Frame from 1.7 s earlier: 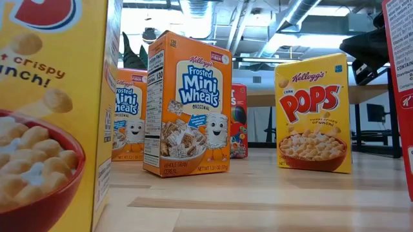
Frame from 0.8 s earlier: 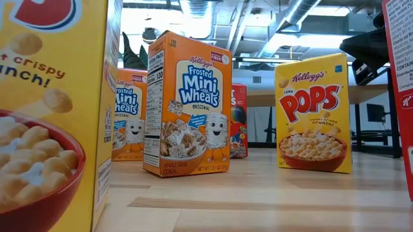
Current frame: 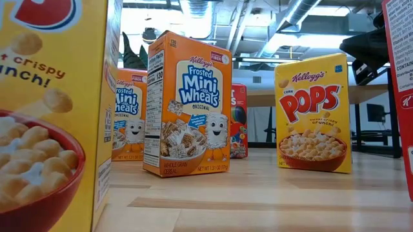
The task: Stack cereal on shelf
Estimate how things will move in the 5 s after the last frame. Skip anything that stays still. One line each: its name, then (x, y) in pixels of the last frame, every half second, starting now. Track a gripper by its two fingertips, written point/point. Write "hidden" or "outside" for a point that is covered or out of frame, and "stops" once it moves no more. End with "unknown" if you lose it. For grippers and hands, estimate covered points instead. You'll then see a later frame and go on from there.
robot's left gripper: (83, 61)/(65, 28) (90, 68)/(87, 35) (94, 72)/(96, 43) (95, 75)/(99, 47) (96, 71)/(99, 43) (99, 52)/(98, 22) outside outside outside outside outside
robot's right gripper: (344, 44)/(341, 48) (342, 45)/(338, 49) (341, 43)/(338, 48) (341, 43)/(338, 48) (339, 23)/(336, 28) outside outside outside/(326, 5) (327, 39)/(326, 54) (317, 67)/(314, 78) (322, 91)/(319, 100)

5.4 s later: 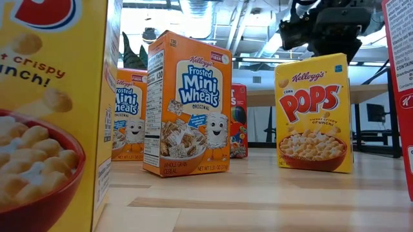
yellow Corn Pops box: (328, 120) (333, 111) (295, 82) (256, 53) (249, 68) (246, 75) (246, 76) stops
robot's right gripper: (323, 96)/(321, 103) (324, 86)/(320, 91) (284, 46)/(283, 52) (259, 41)/(260, 45) (246, 62)/(248, 63) (249, 69)/(250, 70) (247, 69)/(248, 70) (247, 73)/(247, 74) (245, 75)/(246, 77) (242, 65)/(245, 67) (263, 3)/(266, 21)

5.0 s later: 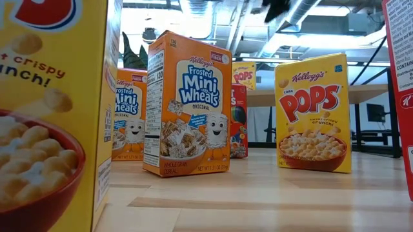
yellow Corn Pops box: (314, 113) (314, 113) (314, 113) (314, 113) (314, 113) (314, 113) (314, 113) (314, 113) (314, 112) (312, 106) (301, 93)
robot's right gripper: (263, 3)/(266, 21) outside/(305, 4) (305, 16)/(303, 44) (295, 49)/(296, 69) (296, 63)/(300, 81) (301, 74)/(303, 93) (303, 77)/(304, 91) (301, 64)/(303, 80) (299, 68)/(302, 83) (300, 70)/(302, 80) (291, 48)/(291, 58)

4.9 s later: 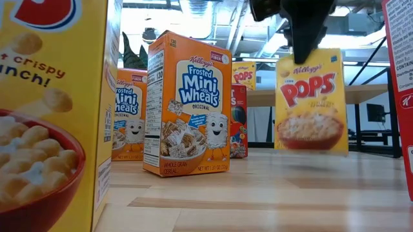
yellow Corn Pops box: (311, 102) (261, 58) (246, 62) (245, 65) (248, 69) (249, 73) stops
robot's left gripper: outside outside outside outside (103, 1)/outside (103, 2)/outside (103, 2)/outside (103, 2)/outside (103, 4)/outside stops
robot's right gripper: (297, 59)/(298, 68) (257, 29)/(257, 36) (247, 40)/(248, 44) (246, 48)/(246, 48) (248, 54)/(248, 54) (243, 56)/(242, 57) (237, 40)/(239, 41) outside/(244, 2) (244, 53)/(244, 53) (235, 77)/(235, 77) (232, 80)/(232, 80)

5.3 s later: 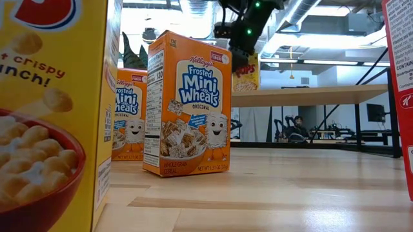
robot's right gripper: (227, 74)/(227, 73) (265, 30)/(265, 30) (266, 62)/(267, 62) (255, 77)/(255, 77) (261, 60)/(262, 61) (247, 68)/(248, 69) (246, 73)/(247, 74) (246, 49)/(247, 49) (224, 76)/(224, 76) (213, 111)/(213, 111) (216, 130)/(216, 130)

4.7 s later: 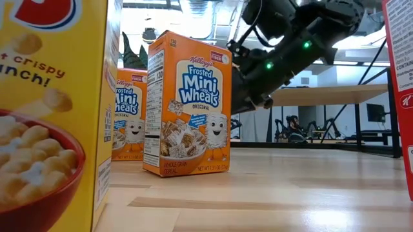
red Froot Loops box: hidden hidden hidden hidden hidden (223, 146) (245, 146) (258, 146) stops
robot's left gripper: (100, 15)/outside (100, 15)/outside (100, 16)/outside (100, 17)/outside (100, 17)/outside (100, 17)/outside (99, 18)/outside (99, 18)/outside (99, 20)/outside stops
robot's right gripper: (211, 117)/(211, 117) (217, 132)/(218, 132) (212, 121)/(212, 121) (214, 132)/(215, 132) (216, 138)/(216, 138) (234, 137)/(234, 137) (260, 135)/(261, 135) (277, 109)/(277, 109) (277, 118)/(277, 118) (277, 132)/(277, 132) (280, 137)/(281, 137)

